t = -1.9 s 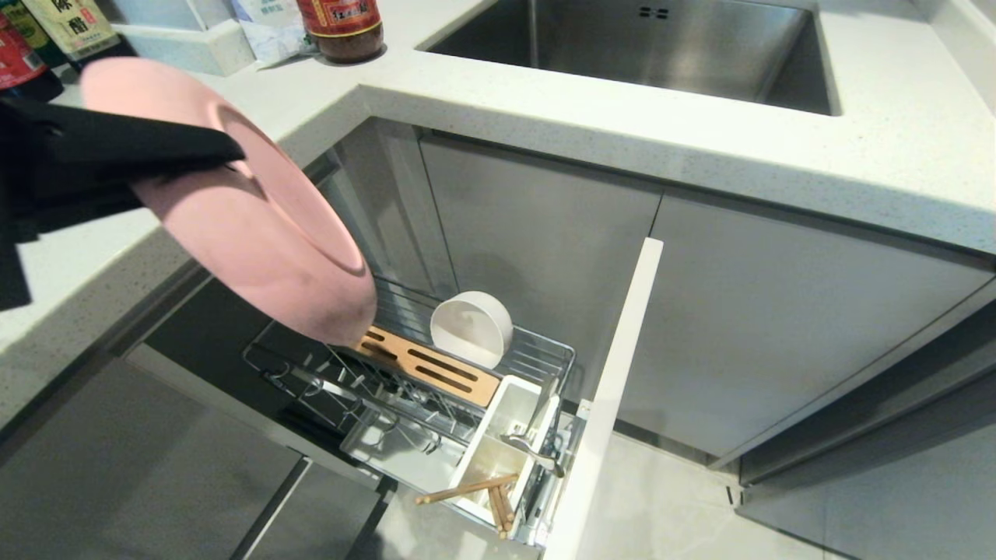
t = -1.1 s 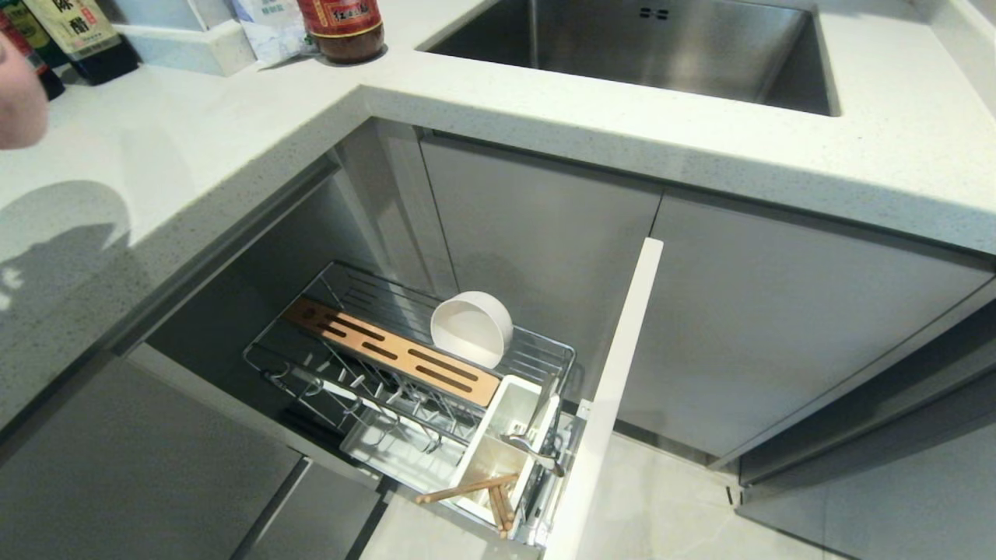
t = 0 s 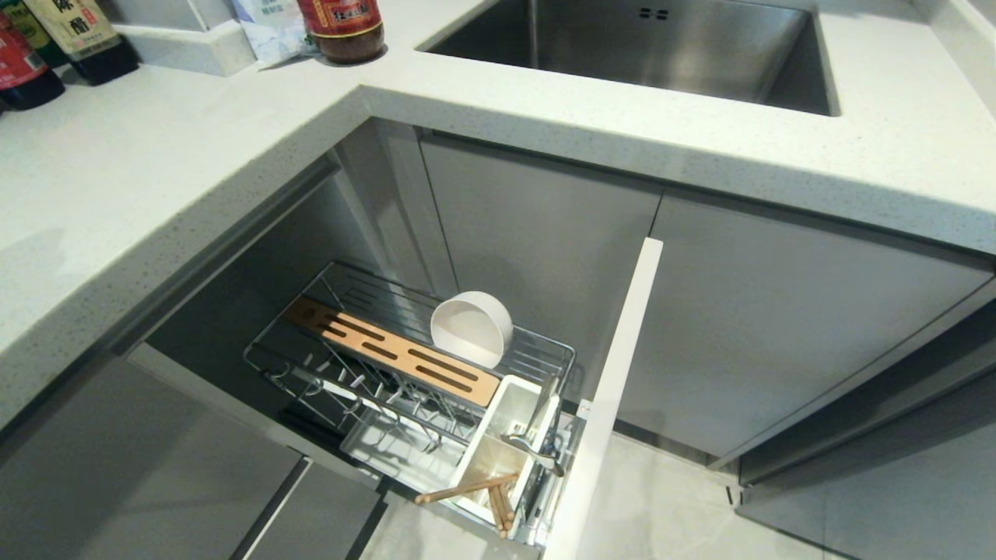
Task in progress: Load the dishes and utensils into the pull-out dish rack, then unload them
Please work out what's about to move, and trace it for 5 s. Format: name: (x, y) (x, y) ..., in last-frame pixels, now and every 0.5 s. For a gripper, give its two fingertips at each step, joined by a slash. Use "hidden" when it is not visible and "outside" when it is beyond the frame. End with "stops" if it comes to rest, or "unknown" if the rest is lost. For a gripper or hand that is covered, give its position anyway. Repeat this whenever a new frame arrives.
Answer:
robot's left gripper: outside outside outside outside outside outside outside outside outside/(35, 177) outside/(0, 35) (247, 150)/(248, 148)

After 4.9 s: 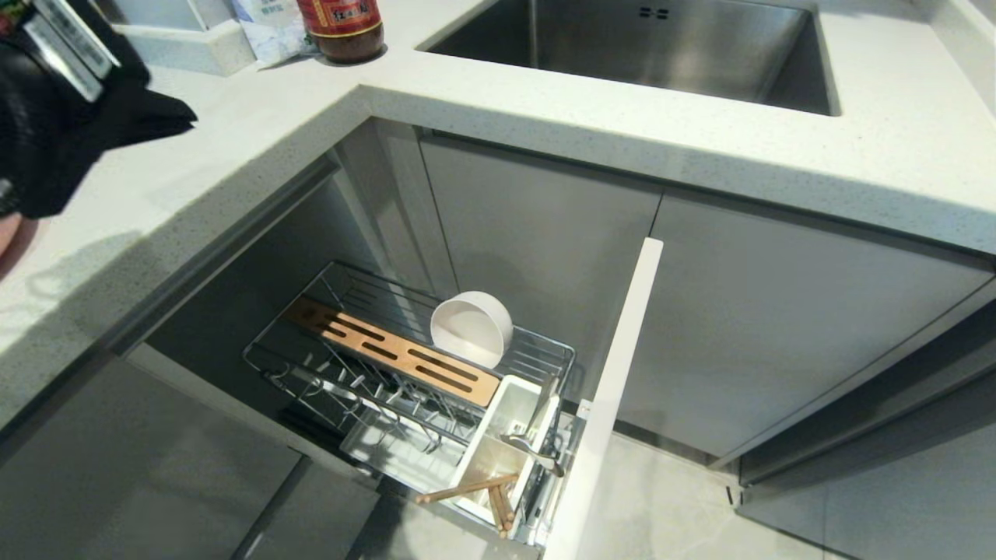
white bowl: (472, 330) (472, 330) hidden hidden hidden hidden hidden hidden hidden (180, 75) (72, 53)
robot's left gripper: (181, 110)/(183, 109) (366, 240)/(367, 239) (427, 320)/(469, 300) (455, 334)/(518, 308) (466, 321)/(532, 298) (471, 322)/(539, 300) (499, 309)/(512, 305) (500, 291)/(502, 290) (488, 249)/(489, 248) (357, 91)/(359, 90) outside

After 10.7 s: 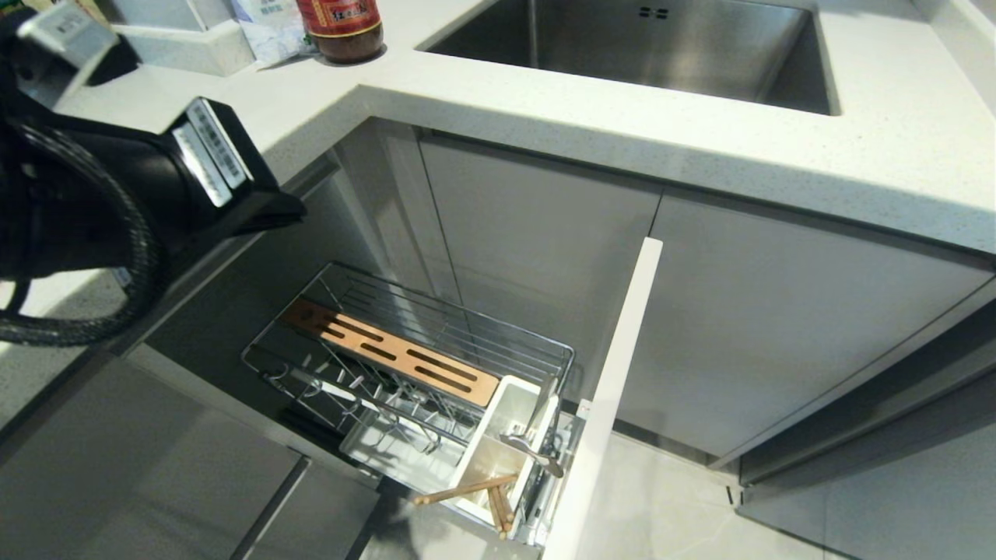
robot's left gripper: (290, 203)/(291, 201) (398, 296)/(400, 295) (448, 344)/(452, 342) (466, 407)/(521, 377) (486, 434)/(558, 394) (509, 458)/(587, 413) (515, 466)/(592, 423) (517, 471)/(592, 427) (533, 462)/(576, 437) (553, 448)/(554, 447) (543, 428)/(544, 428)

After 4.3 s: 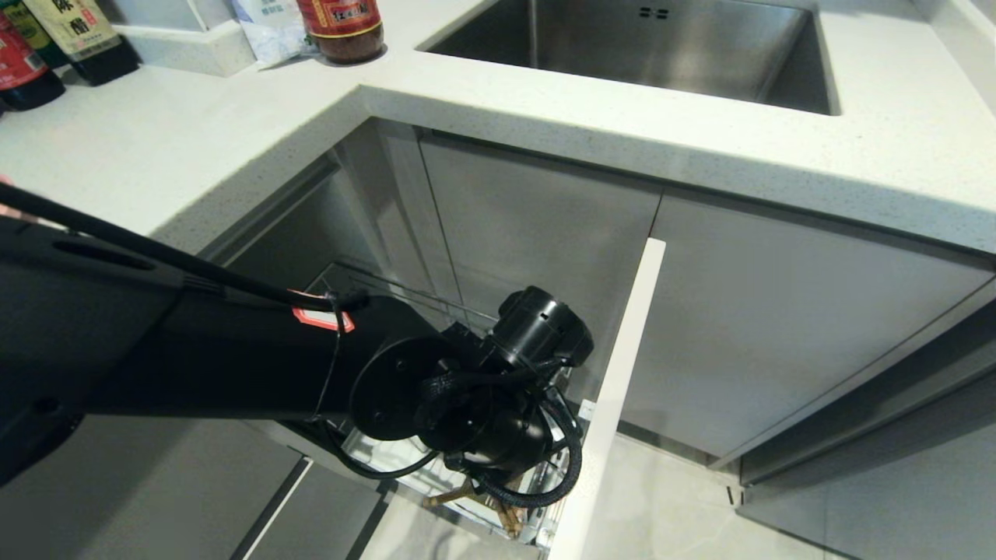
metal spoon: hidden hidden hidden (523, 442) (531, 420) (531, 419) (533, 426) (540, 448) (545, 462) stops
robot's left gripper: (553, 449)/(554, 448) (547, 439)/(549, 438) (535, 419)/(537, 418) (524, 399)/(525, 398) (505, 368)/(506, 367) (483, 339)/(485, 338) (486, 384)/(492, 380) (486, 433)/(541, 402) (494, 444)/(562, 405) (499, 445)/(570, 404) (502, 432)/(575, 394)

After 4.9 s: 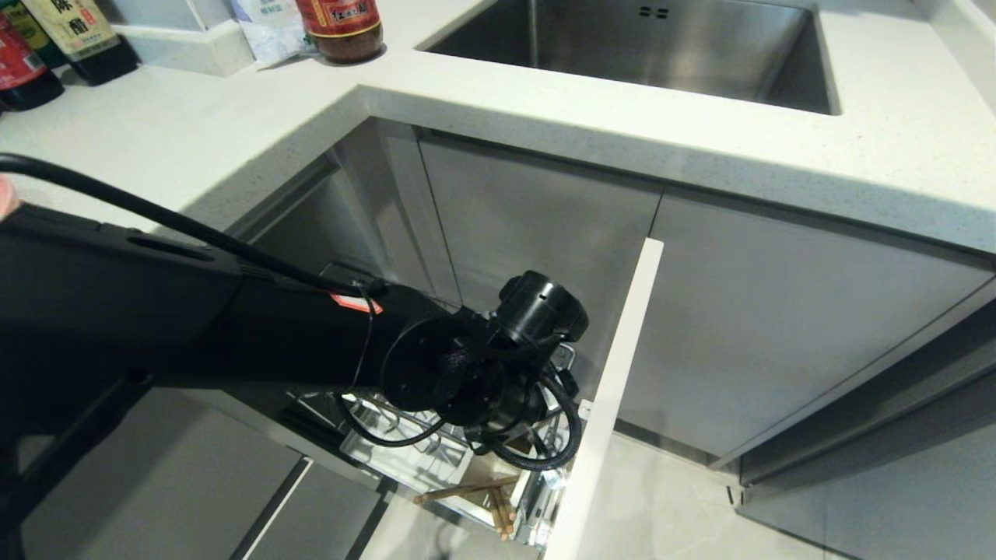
metal spoon: (545, 464) (544, 465) (543, 465) (542, 465) hidden hidden hidden hidden hidden hidden (537, 423)
robot's left gripper: (502, 432)/(575, 394) (505, 431)/(577, 394) (505, 433)/(576, 397) (520, 427)/(562, 406) (540, 416)/(541, 415) (536, 406)/(537, 406) (532, 393)/(533, 392) (531, 392)/(532, 391) (531, 397)/(533, 396) (528, 397)/(540, 392) (511, 398)/(562, 368)

